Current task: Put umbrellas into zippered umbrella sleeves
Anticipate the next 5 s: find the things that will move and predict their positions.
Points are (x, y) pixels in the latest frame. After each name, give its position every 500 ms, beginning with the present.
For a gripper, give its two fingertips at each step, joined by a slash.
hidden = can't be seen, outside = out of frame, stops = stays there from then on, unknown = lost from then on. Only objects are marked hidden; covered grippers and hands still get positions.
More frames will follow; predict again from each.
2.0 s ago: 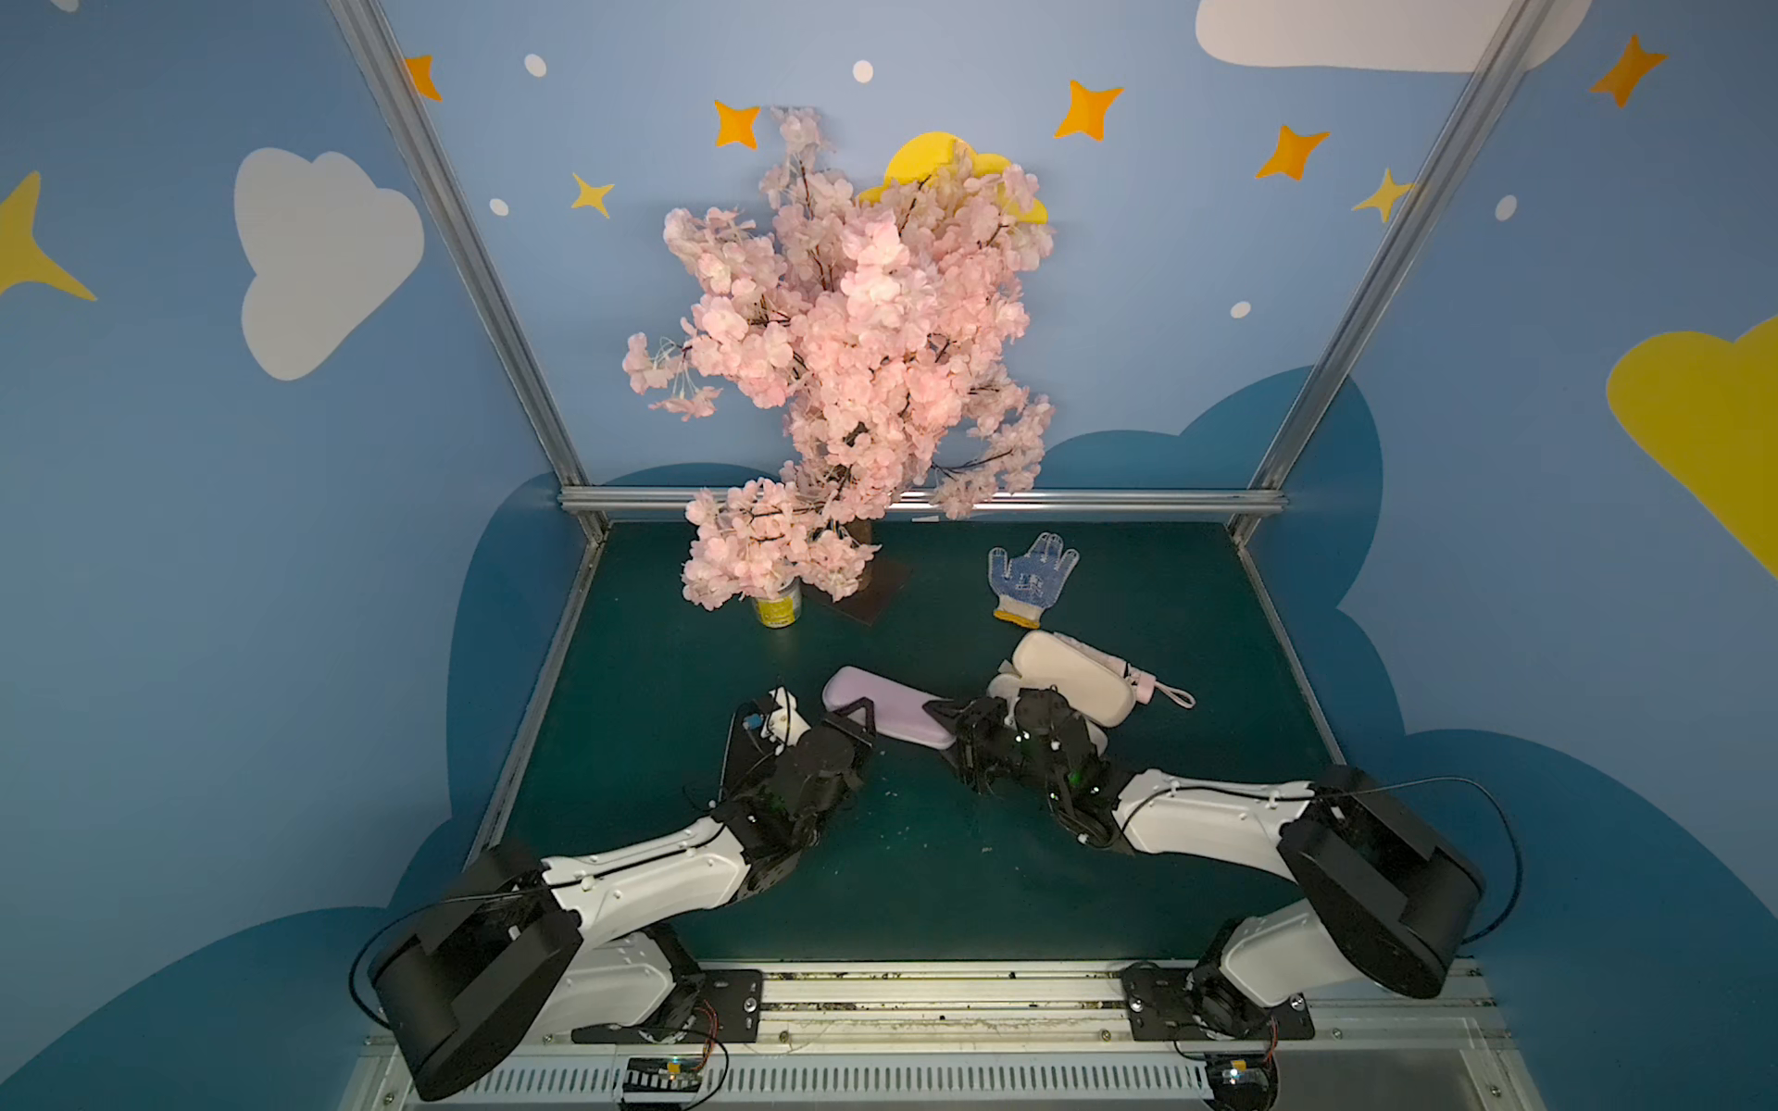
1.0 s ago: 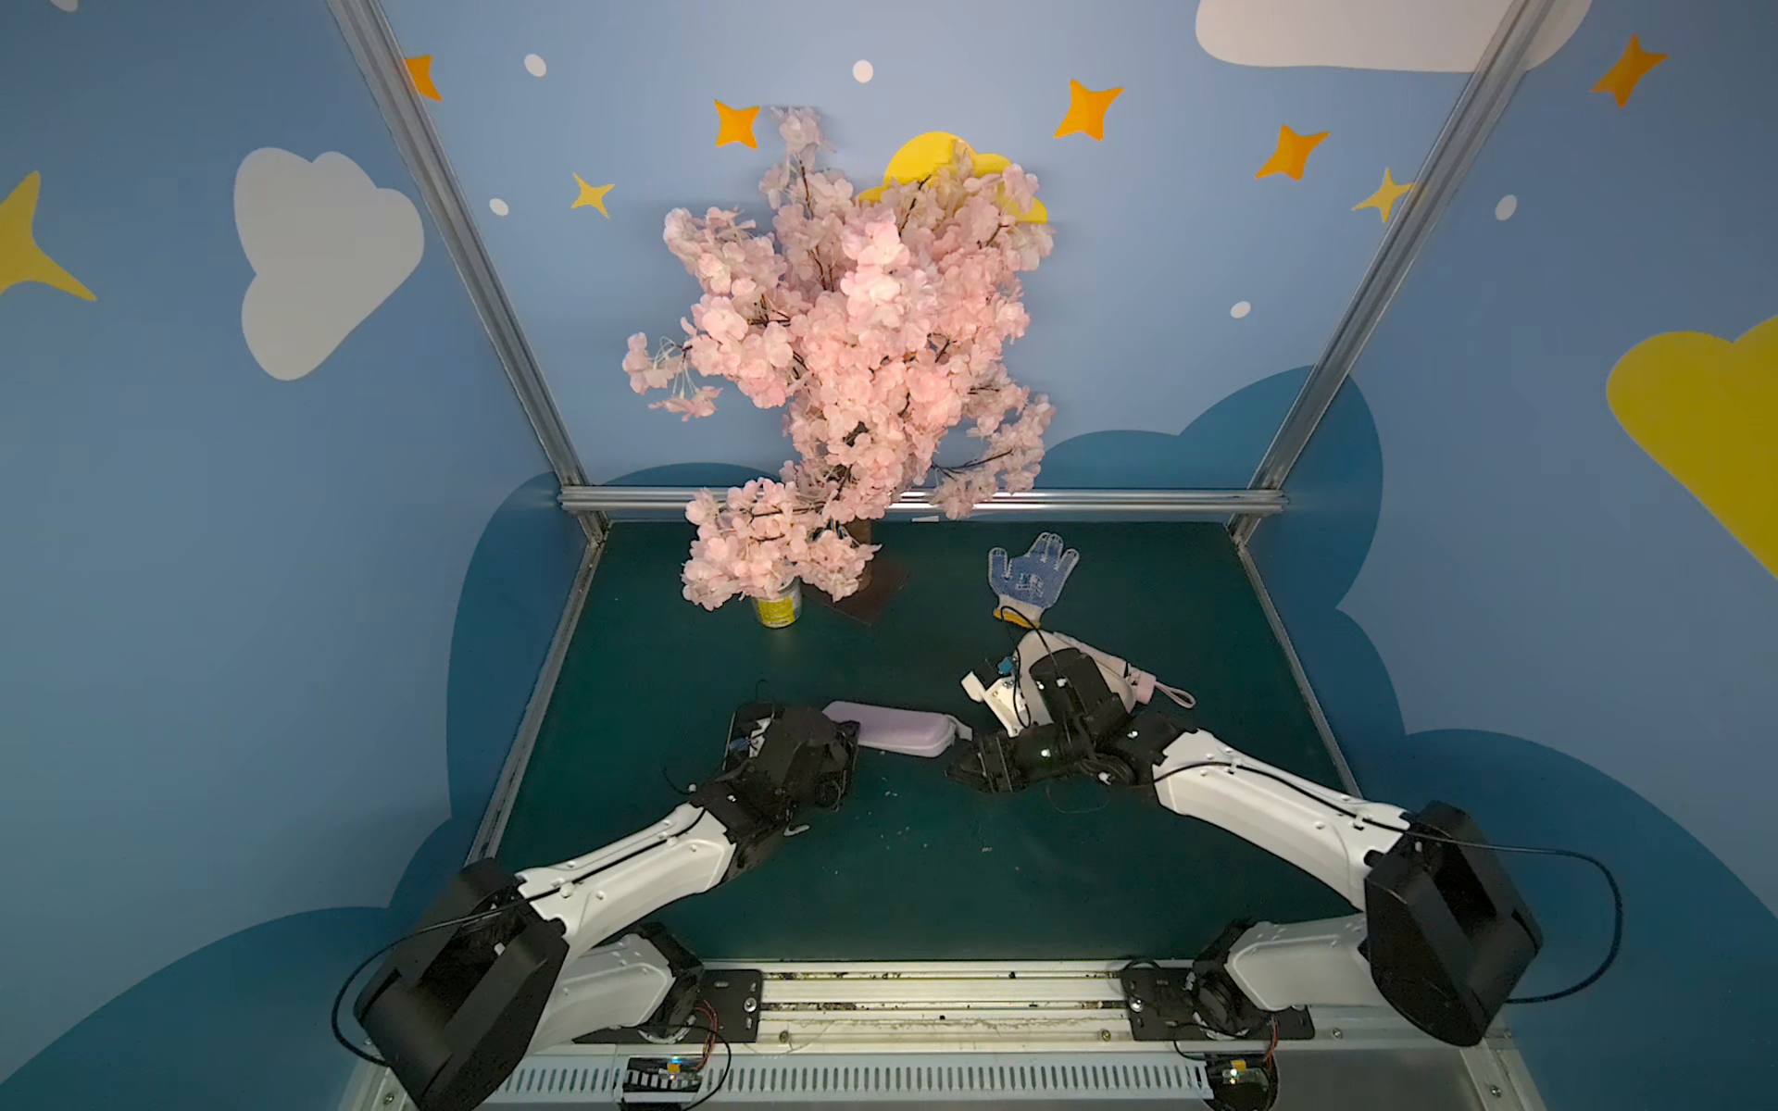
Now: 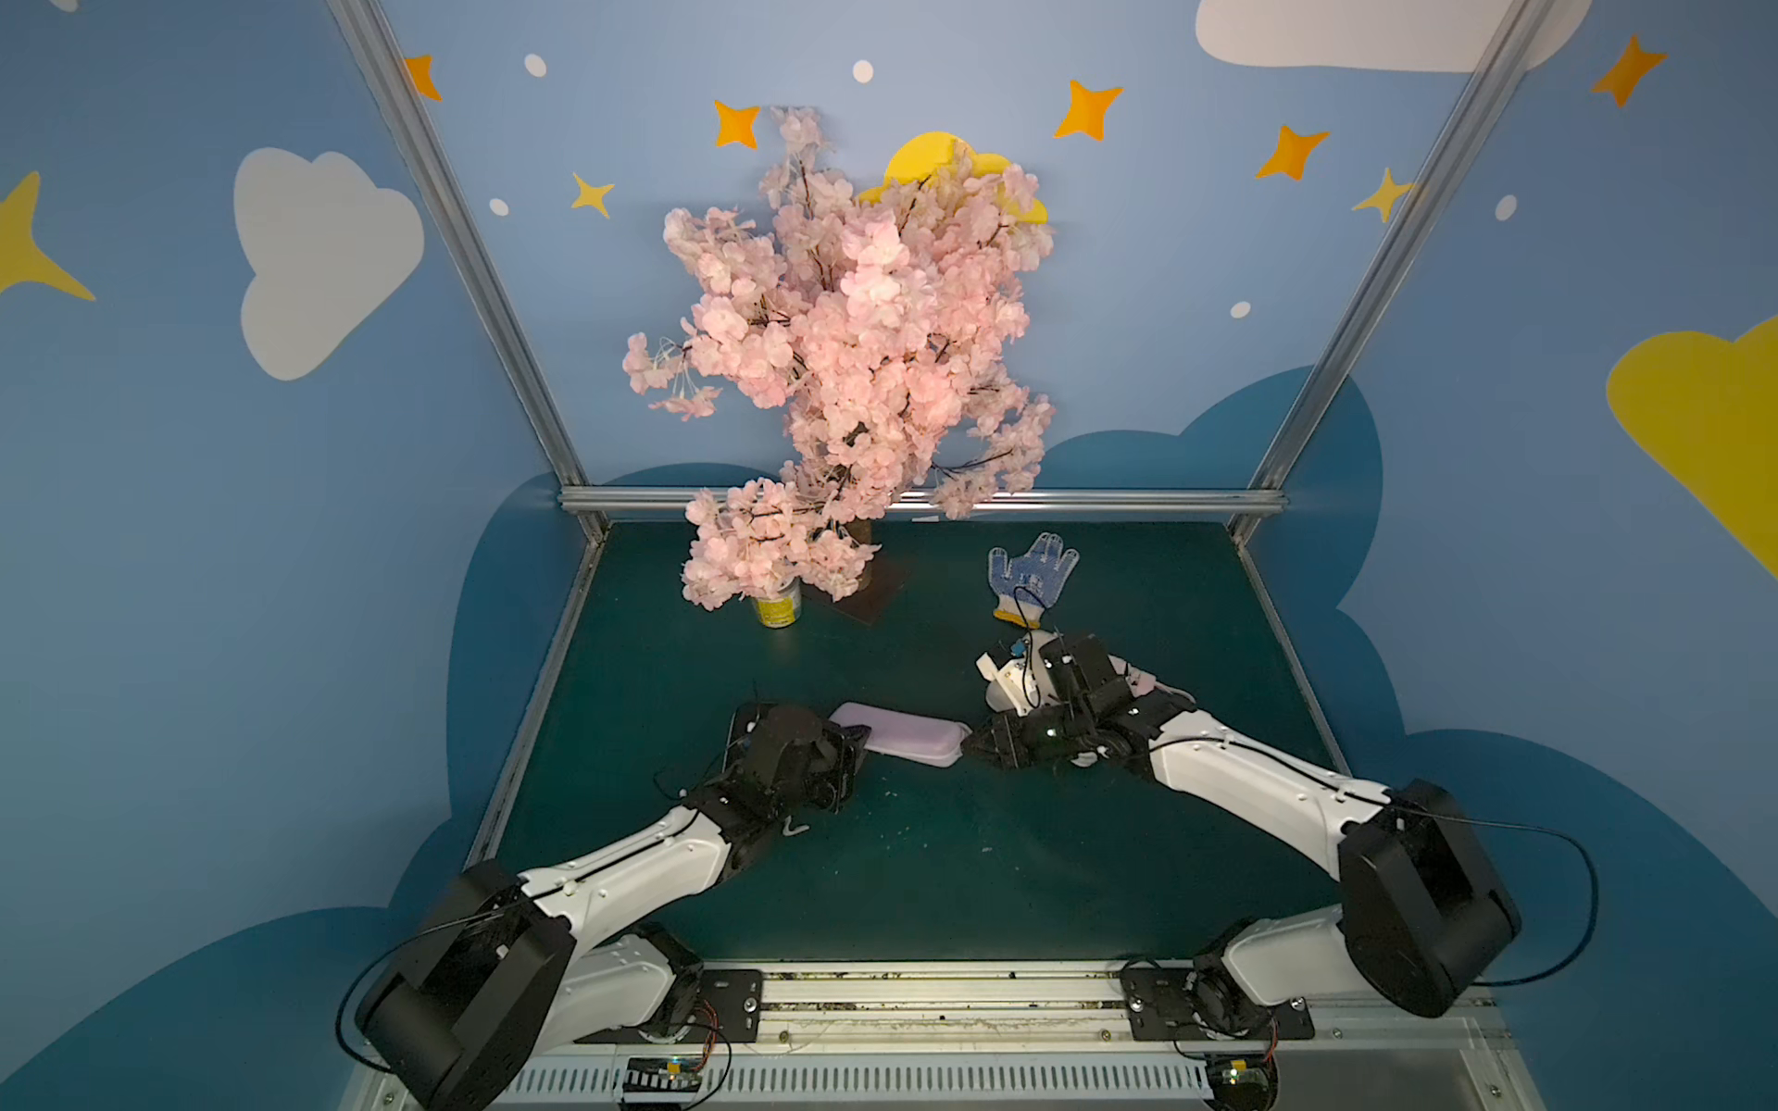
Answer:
lavender zippered umbrella sleeve: (900, 733) (903, 731) (908, 724) (913, 718) (921, 713) (930, 710) (938, 706) (932, 701) (928, 700) (925, 705) (919, 751)
robot's left gripper: (866, 739)/(867, 730) (872, 737)/(872, 730) (865, 733)/(865, 728) (884, 725)/(884, 721) (902, 717)/(902, 714) (902, 710)/(902, 707) (910, 705)/(910, 702) (893, 693)/(892, 690) (891, 695)/(891, 693) (888, 697)/(888, 695) (886, 742)/(887, 740)
robot's right gripper: (965, 747)/(974, 744) (973, 728)/(983, 723) (999, 734)/(1014, 725) (982, 737)/(1000, 725) (1001, 714)/(1018, 705) (1015, 754)/(1025, 748) (1003, 747)/(1016, 736) (995, 747)/(1003, 733) (988, 745)/(995, 728) (987, 755)/(994, 736) (1015, 777)/(1037, 765)

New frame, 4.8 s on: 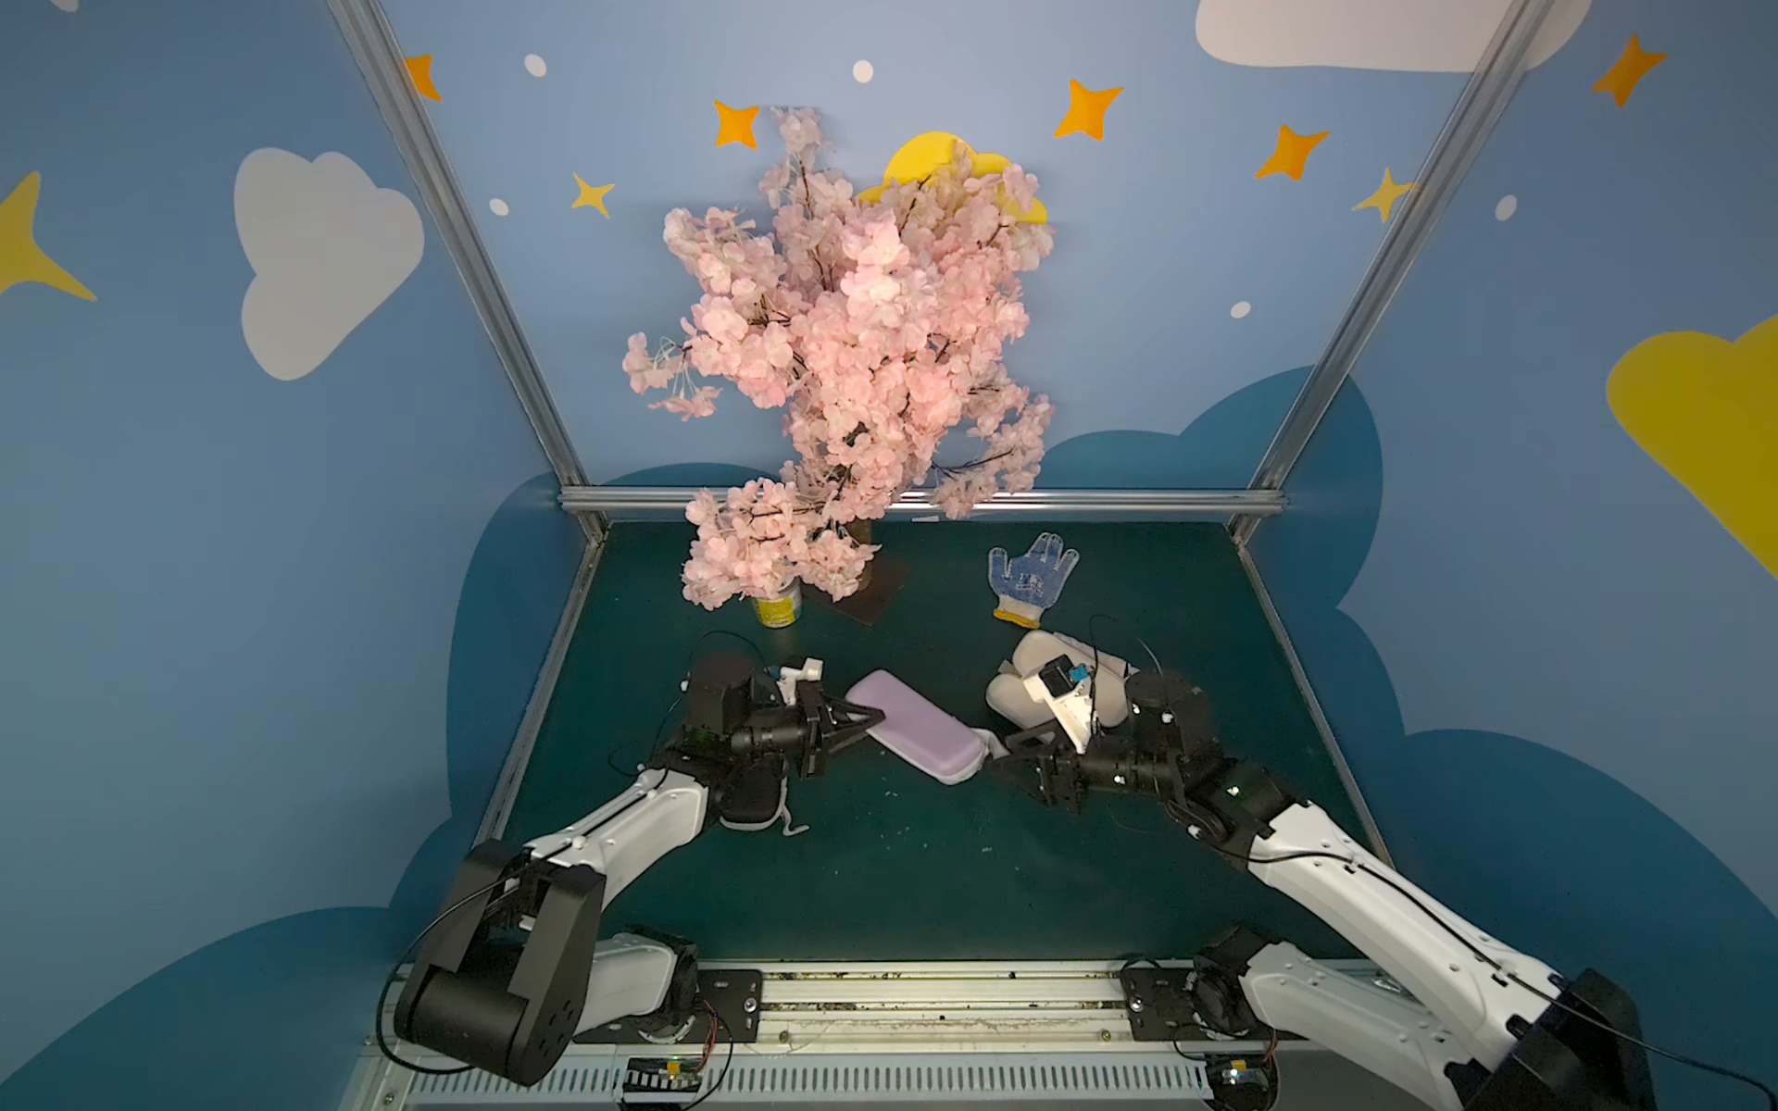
lavender zippered umbrella sleeve: (917, 725) (922, 780) stops
robot's left gripper: (882, 718)/(882, 716) (891, 767)/(894, 762) (849, 773)/(872, 753) (876, 772)/(899, 764) (902, 765)/(919, 760) stops
robot's right gripper: (993, 764)/(1008, 743) (1010, 807)/(1030, 799) (981, 837)/(999, 827) (960, 868)/(976, 851) (942, 842)/(956, 824) (947, 844)/(959, 829) (953, 826)/(958, 820) (995, 788)/(995, 788) (961, 835)/(971, 825) (946, 837)/(959, 824) (947, 831)/(955, 822)

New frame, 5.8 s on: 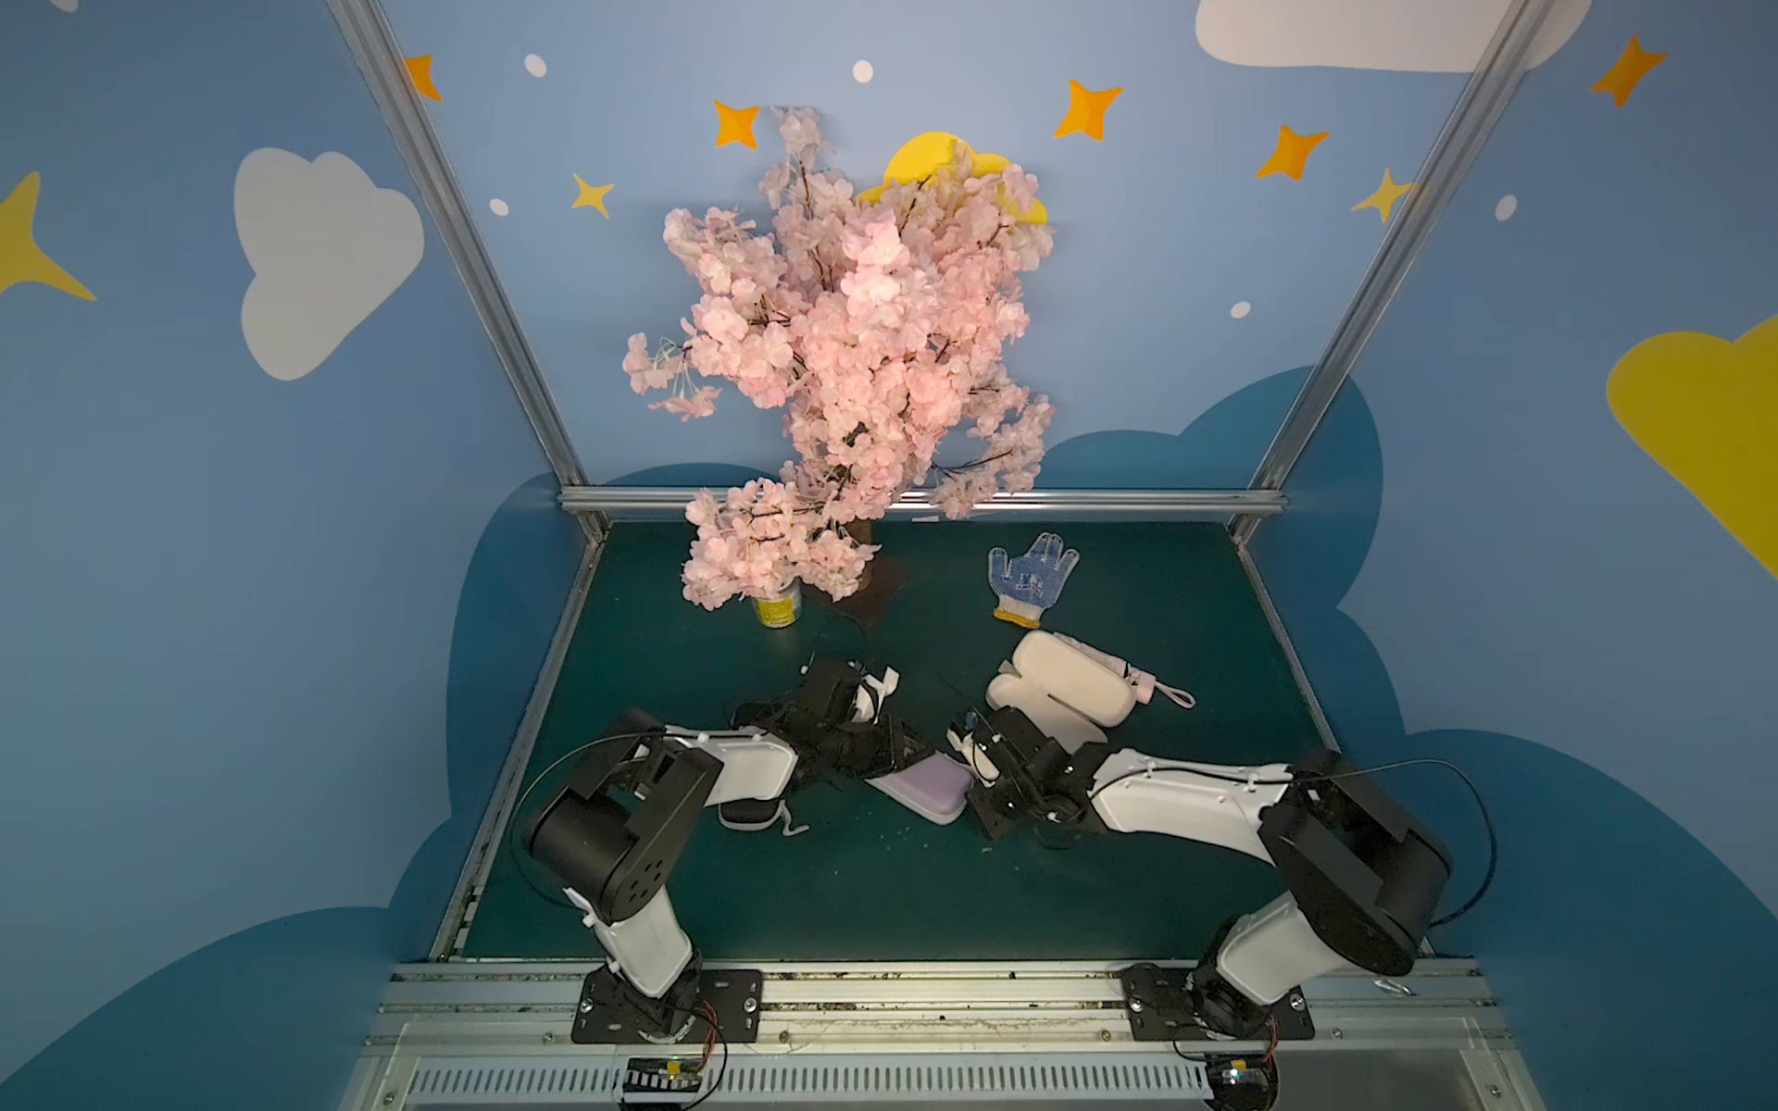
lavender zippered umbrella sleeve: (914, 775) (911, 771) (906, 769) (883, 778) (881, 778) (887, 778) (891, 787) (892, 789) (858, 785) stops
robot's left gripper: (921, 759)/(929, 756) (921, 753)/(929, 751) (908, 743)/(928, 739) (828, 790)/(866, 783) (789, 801)/(839, 785) (814, 793)/(859, 777) (828, 722)/(871, 711) (829, 738)/(875, 731) (835, 713)/(881, 706) (900, 717)/(949, 717) (994, 748)/(1043, 736)
robot's right gripper: (979, 796)/(979, 796) (984, 764)/(984, 764) (974, 756)/(974, 756) (931, 824)/(931, 824) (948, 763)/(972, 756) (908, 736)/(931, 732) (925, 808)/(949, 805) (910, 789)/(935, 787) (855, 790)/(878, 790) (1071, 651)/(1109, 659) (1067, 641)/(1098, 654)

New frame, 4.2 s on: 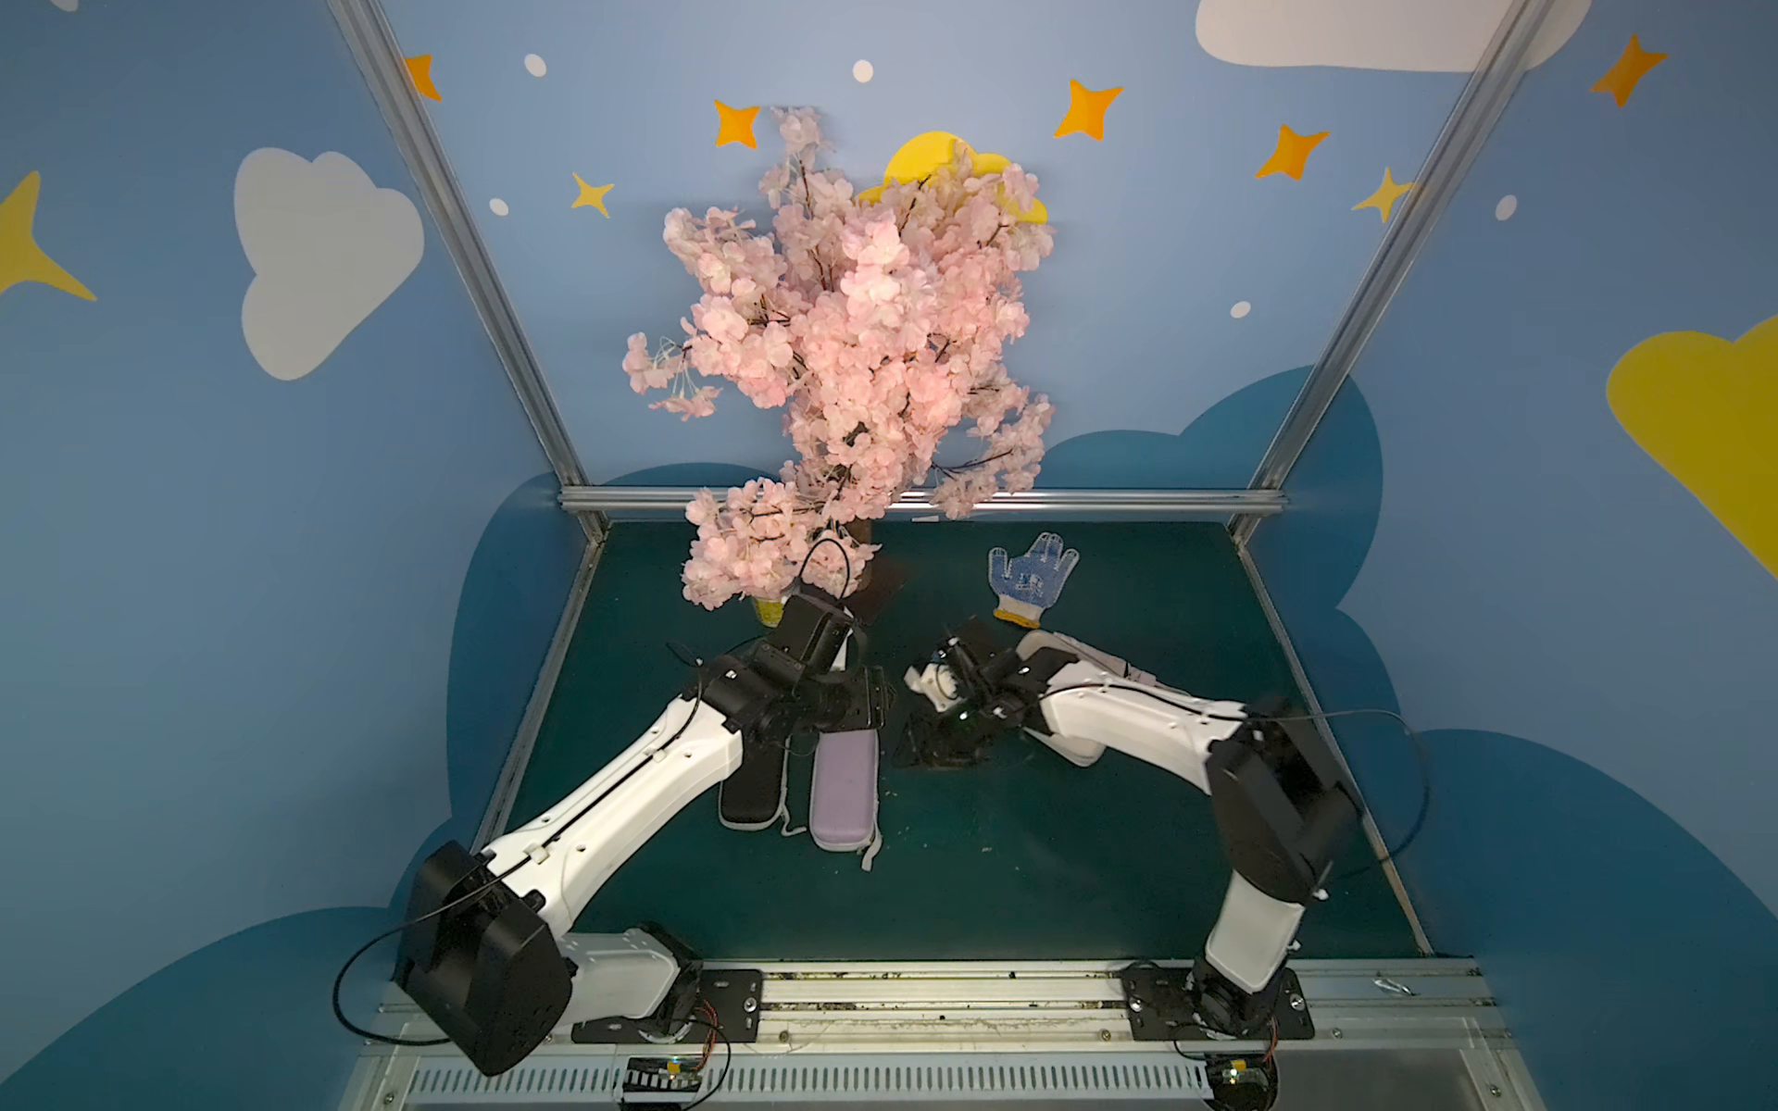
mint green zippered sleeve with cream lining: (1058, 697) (1058, 697) (1054, 717) (1045, 736) (1037, 754) (1028, 768) stops
pink folded umbrella: (1103, 667) (1103, 667) (1093, 671) (1092, 672) (1092, 672) (1086, 691) (1084, 697) (1081, 692) (1078, 686) (1029, 714) (997, 741)
robot's left gripper: (845, 702)/(891, 697) (944, 740)/(995, 738) (998, 739)/(1042, 724) (972, 741)/(991, 734) (975, 744)/(987, 741) (951, 739)/(977, 732) (960, 757)/(977, 752) stops
robot's right gripper: (896, 762)/(922, 762) (1096, 633)/(1134, 643) (1050, 657)/(1080, 671) (1086, 637)/(1124, 651) (1077, 635)/(1119, 648) (1058, 672)/(1109, 678) (1086, 698)/(1137, 677) (1066, 707)/(1098, 674) (1059, 686)/(1074, 674) (1014, 618)/(1033, 611) (995, 737)/(1014, 733)

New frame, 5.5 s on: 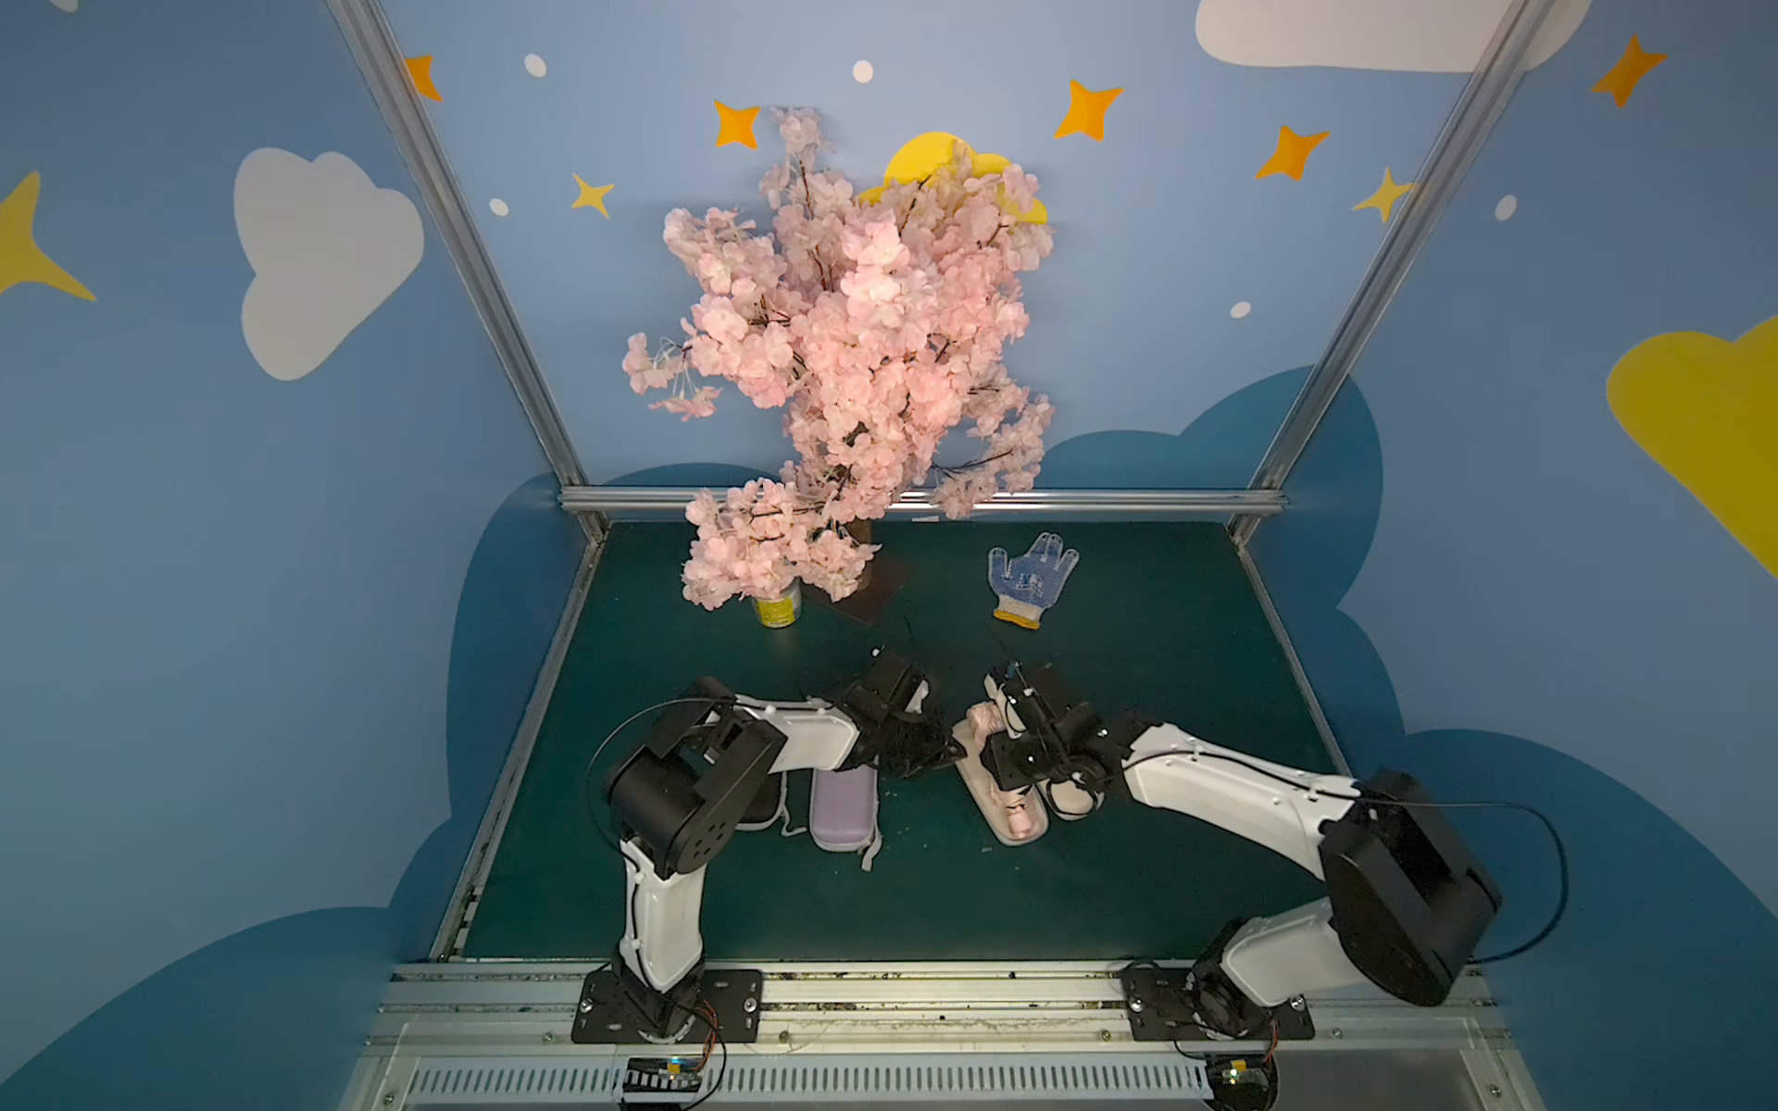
robot's left gripper: (961, 753)/(964, 751) (942, 730)/(955, 721) (947, 724)/(965, 715) (964, 779)/(979, 771) (937, 774)/(952, 764) (966, 792)/(1000, 772) (971, 795)/(1007, 772) (975, 787)/(1013, 762) (981, 789)/(1012, 772) (980, 788)/(1001, 776) (975, 782)/(997, 772)
robot's right gripper: (987, 757)/(1008, 751) (982, 770)/(1017, 756) (1048, 719)/(1097, 714) (1017, 738)/(1049, 756) (973, 760)/(997, 781) (1058, 723)/(1086, 747) (1044, 756)/(1062, 779) (1015, 778)/(1033, 800) (1037, 758)/(1063, 783) (1004, 783)/(1018, 801) (1023, 773)/(1047, 797)

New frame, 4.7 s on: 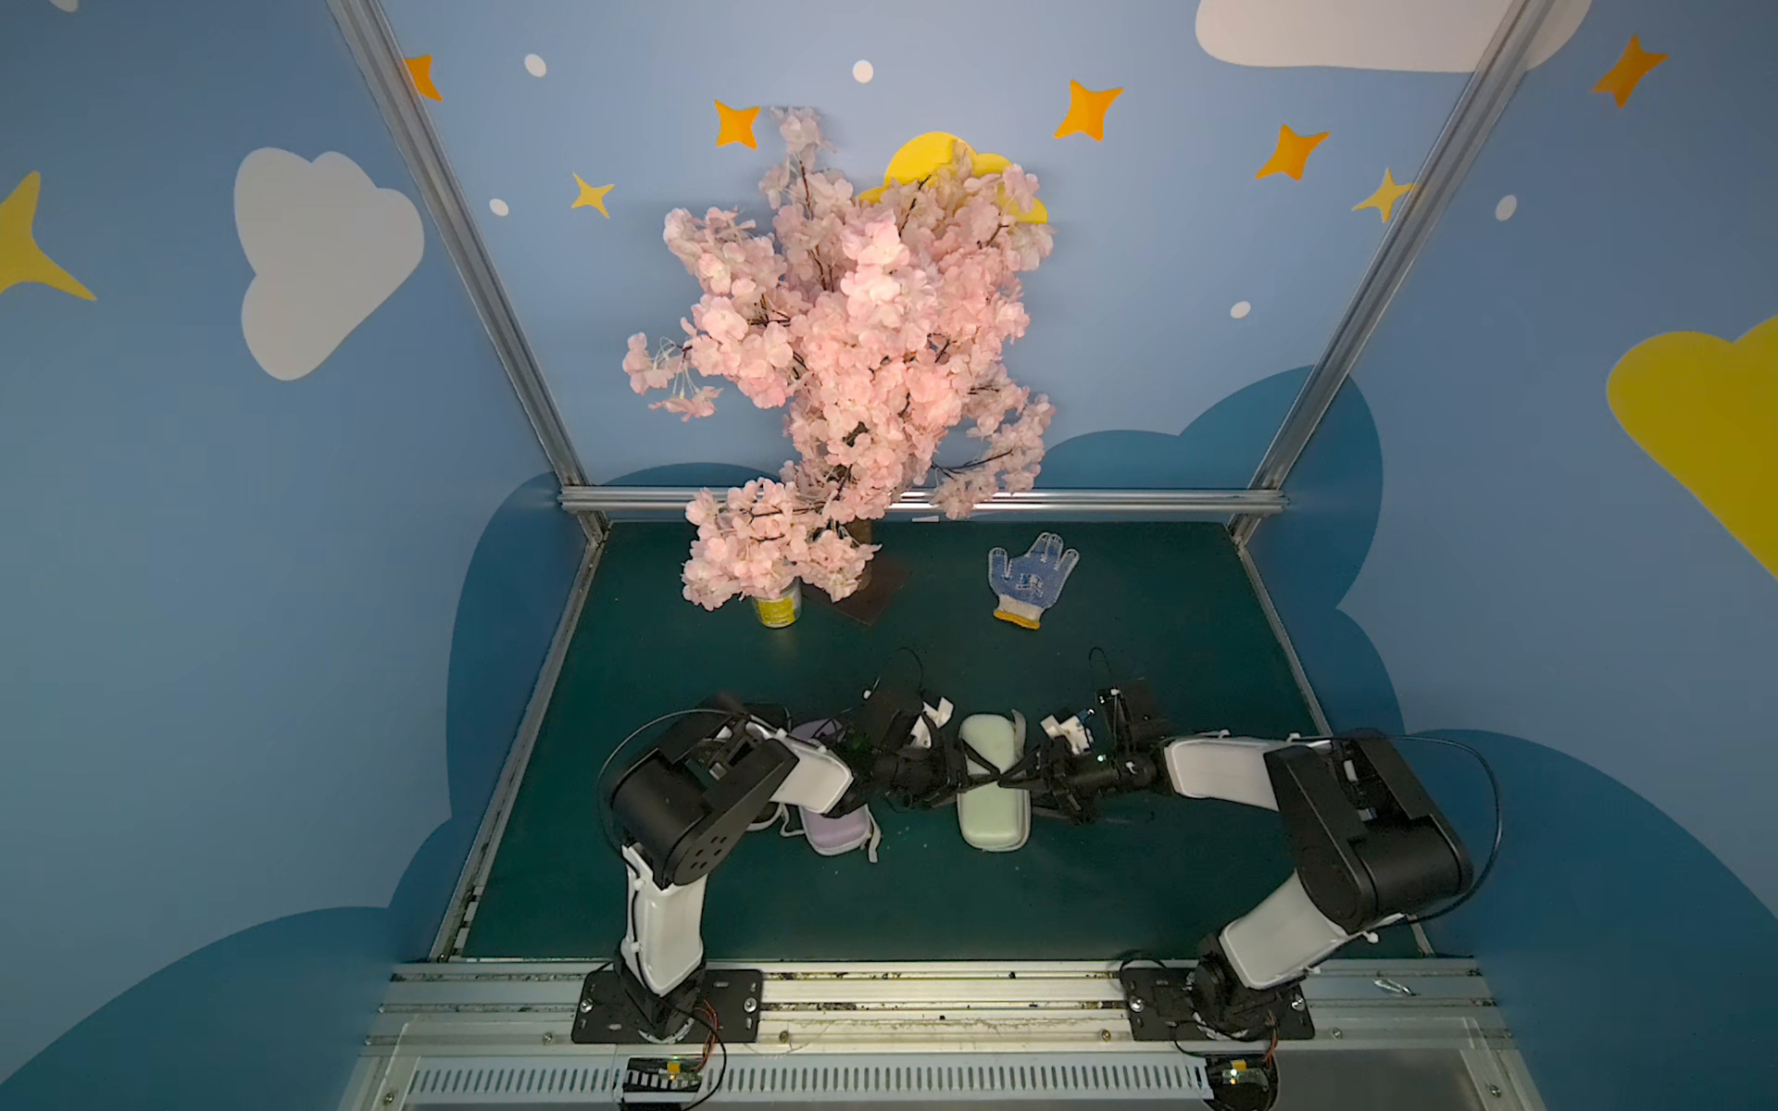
mint green zippered sleeve with cream lining: (992, 780) (1000, 778) (988, 767) (977, 756) stops
robot's left gripper: (975, 786)/(997, 775) (976, 781)/(1000, 771) (961, 754)/(985, 748) (948, 743)/(972, 740) stops
robot's right gripper: (1001, 784)/(1018, 805) (1032, 767)/(1057, 788) (978, 778)/(997, 795) (1022, 746)/(1052, 747) (1008, 760)/(1034, 739) (1008, 773)/(1027, 748) (1009, 760)/(1016, 750) (1010, 750)/(1010, 750) (1004, 760)/(1004, 760) (998, 795)/(998, 795) (996, 821)/(996, 821)

